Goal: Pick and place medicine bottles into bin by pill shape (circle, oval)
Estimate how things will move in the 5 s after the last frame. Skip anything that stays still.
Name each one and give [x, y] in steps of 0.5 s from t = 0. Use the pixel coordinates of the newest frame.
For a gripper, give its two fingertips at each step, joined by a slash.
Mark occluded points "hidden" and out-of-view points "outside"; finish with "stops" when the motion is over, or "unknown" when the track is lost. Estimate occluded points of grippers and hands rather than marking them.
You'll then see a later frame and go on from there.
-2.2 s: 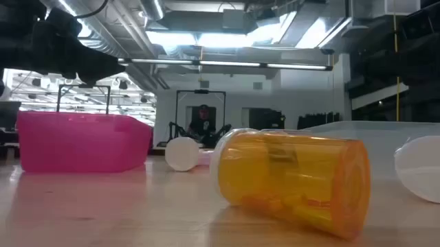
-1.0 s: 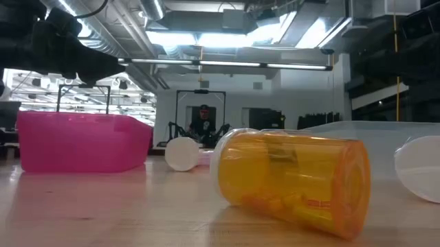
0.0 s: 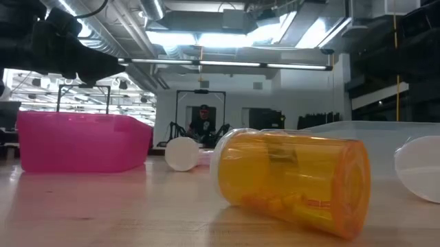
robot's left gripper: [125, 69]/[118, 62] [125, 69]/[118, 62] [126, 56]/[119, 47] [124, 37]/[118, 26] [124, 37]/[121, 22] [153, 61]/[155, 51] [172, 80]/[180, 74] [169, 104]/[174, 99] [162, 108]/[168, 101] stops
robot's right gripper: [372, 58]/[353, 66] [372, 55]/[353, 66] [355, 63]/[343, 73] [354, 63]/[343, 74] [343, 66]/[338, 78] [340, 68]/[338, 80] [340, 68]/[338, 81] [340, 68]/[338, 81] [340, 68]/[338, 81] outside outside

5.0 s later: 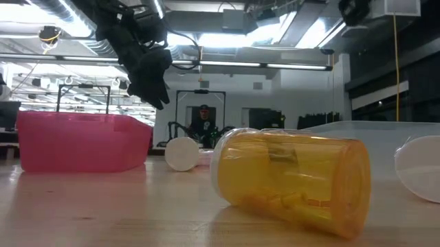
robot's left gripper: [162, 108]/[167, 103] [163, 108]/[168, 102] [170, 104]/[174, 97] stops
robot's right gripper: outside outside/[361, 6] outside/[380, 24] [281, 65]/[271, 73] [248, 112]/[243, 112] [232, 117]/[226, 115] [224, 114]/[220, 114] [244, 127]/[232, 128] [248, 167]/[233, 157] [239, 162]/[231, 155] [205, 116]/[205, 113]

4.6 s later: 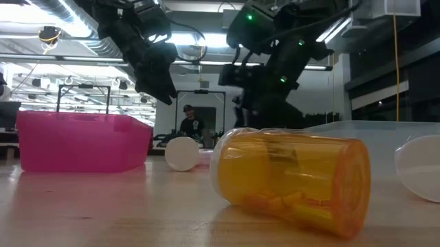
orange pill bottle with white cap: hidden [204, 106] [137, 53] [104, 66] [91, 129] hidden hidden hidden hidden hidden hidden
robot's left gripper: [171, 103]/[175, 97] [171, 103]/[175, 97] [171, 103]/[175, 97] [171, 103]/[175, 97] [171, 103]/[175, 97] [171, 103]/[175, 97] [171, 103]/[175, 97] [172, 102]/[176, 97] [181, 94]/[182, 89] [184, 90]/[184, 83] [190, 81]/[185, 74]
robot's right gripper: [232, 156]/[228, 149] [194, 104]/[195, 103] [127, 46]/[131, 52] [93, 59]/[103, 66] [92, 59]/[105, 70] [117, 49]/[127, 62] [236, 57]/[237, 68] [326, 43]/[322, 56] [361, 16]/[346, 37] [352, 8]/[343, 32] [339, 10]/[333, 31]

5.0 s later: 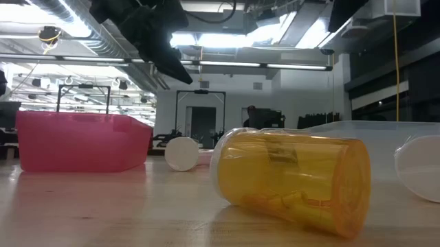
robot's left gripper: [190, 81]/[185, 74] [191, 76]/[187, 66] [190, 76]/[186, 65] [191, 75]/[187, 64] [191, 75]/[187, 64] [195, 71]/[192, 60] [195, 71]/[192, 61] [192, 70]/[188, 58] [202, 56]/[199, 42] [207, 36]/[203, 16] [193, 5]/outside
robot's right gripper: [339, 10]/[333, 31] [334, 7]/[332, 30] outside/[356, 14] outside/[369, 6] outside/[365, 5] [434, 49]/[387, 68] [380, 54]/[353, 65] [307, 35]/[296, 38] [288, 42]/[286, 49] [327, 25]/[318, 44] outside

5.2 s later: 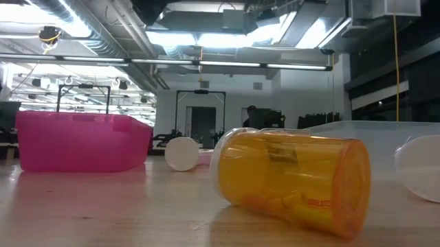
orange pill bottle with white cap: [425, 169] [425, 169] [425, 169] [422, 169] [361, 108] [286, 31] [237, 11] [173, 41] [108, 64] hidden hidden
robot's left gripper: outside outside outside outside outside outside outside outside [124, 27]/[120, 14] stops
robot's right gripper: outside outside outside/[416, 132] outside/[412, 175] outside/[432, 180] [309, 19]/[295, 28] [237, 23]/[244, 20] [156, 32]/[163, 38] [89, 73]/[101, 80] [85, 71]/[105, 85] [202, 37]/[203, 56]

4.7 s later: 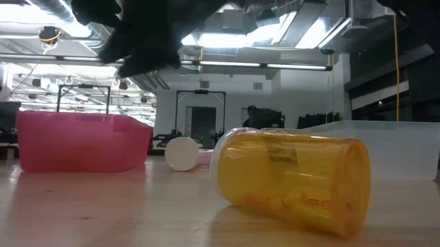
orange pill bottle with white cap: [291, 180] [291, 180] [291, 180] [291, 180] [292, 178] [292, 172] [267, 145] [159, 49] [107, 35] [114, 85] [109, 77]
robot's right gripper: [103, 59]/[120, 74] [282, 39]/[269, 56] outside/[274, 32] [289, 90]/[300, 120] [274, 112]/[296, 140] [277, 195]/[296, 190] [263, 185]/[274, 179] [121, 38]/[146, 52] [94, 42]/[115, 53] [95, 79]/[113, 87] [92, 75]/[112, 84]

